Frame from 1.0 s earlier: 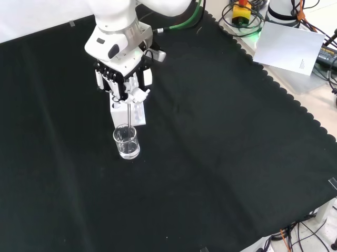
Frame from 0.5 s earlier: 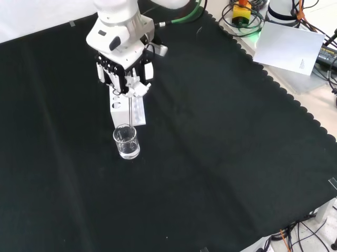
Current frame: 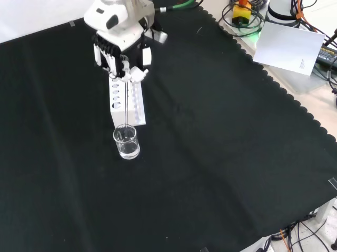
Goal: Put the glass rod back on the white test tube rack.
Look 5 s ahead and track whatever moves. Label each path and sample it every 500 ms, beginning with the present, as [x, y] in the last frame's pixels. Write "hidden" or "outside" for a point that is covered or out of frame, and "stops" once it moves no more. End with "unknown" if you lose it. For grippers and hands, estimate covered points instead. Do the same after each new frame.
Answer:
glass rod: [126, 102] [119, 82] [111, 65] [103, 49] [101, 40] [102, 37] [106, 34] [115, 33] [120, 37] [118, 46] [116, 50]
robot's hand: [128, 80] [121, 57] [110, 38] [102, 21] [103, 16] [99, 5] [104, 4] [119, 7] [122, 12] [118, 23] [115, 28]

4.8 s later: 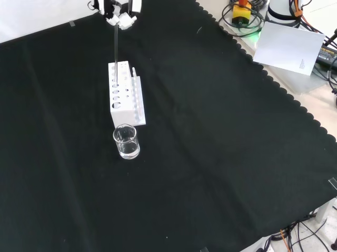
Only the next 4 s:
glass rod: [116, 49] [116, 52] [115, 55] [117, 60] [116, 66] [115, 71] [114, 74] [112, 74] [107, 75]
robot's hand: [117, 24] [114, 30] [115, 31] [116, 36] [115, 43] [113, 53] [113, 55] [112, 54] [107, 54]

